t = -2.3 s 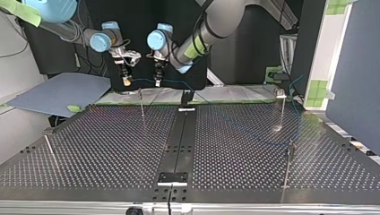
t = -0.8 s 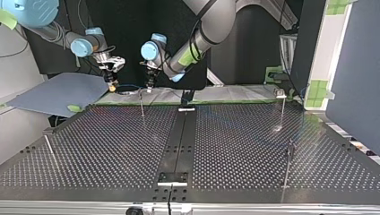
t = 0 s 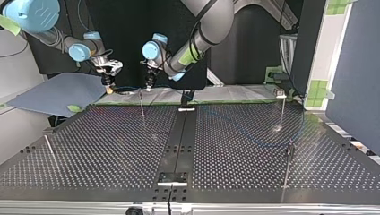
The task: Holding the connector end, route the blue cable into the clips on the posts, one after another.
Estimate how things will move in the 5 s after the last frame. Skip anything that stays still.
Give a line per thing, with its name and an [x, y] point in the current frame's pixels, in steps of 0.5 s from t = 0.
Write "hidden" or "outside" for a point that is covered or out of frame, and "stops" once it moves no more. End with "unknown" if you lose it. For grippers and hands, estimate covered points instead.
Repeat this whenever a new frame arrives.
blue cable: [224, 118] [224, 119] [224, 120] [224, 122] [223, 124] [222, 125] [220, 125] [219, 126] [220, 131] [220, 130] [221, 125]
robot's left gripper: [149, 90] [149, 93] [151, 94] [151, 99] [154, 104] [157, 107] [158, 108] [158, 110] [157, 111] [154, 105] [152, 103]
robot's right gripper: [112, 89] [111, 92] [114, 93] [114, 93] [112, 99] [111, 101] [104, 106] stops

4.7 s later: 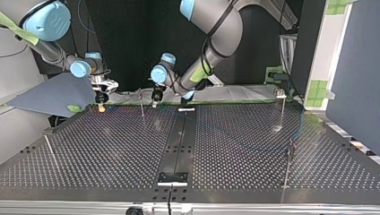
blue cable: [220, 129] [221, 122] [221, 118] stops
robot's left gripper: [155, 103] [149, 99] [149, 91] [146, 90] [145, 89] [145, 89] [142, 87] [143, 93] [151, 102] [153, 102] [160, 95]

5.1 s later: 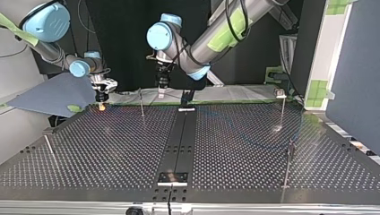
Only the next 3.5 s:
robot's left gripper: [161, 94] [166, 88] [172, 84] [187, 79] [203, 69] stops

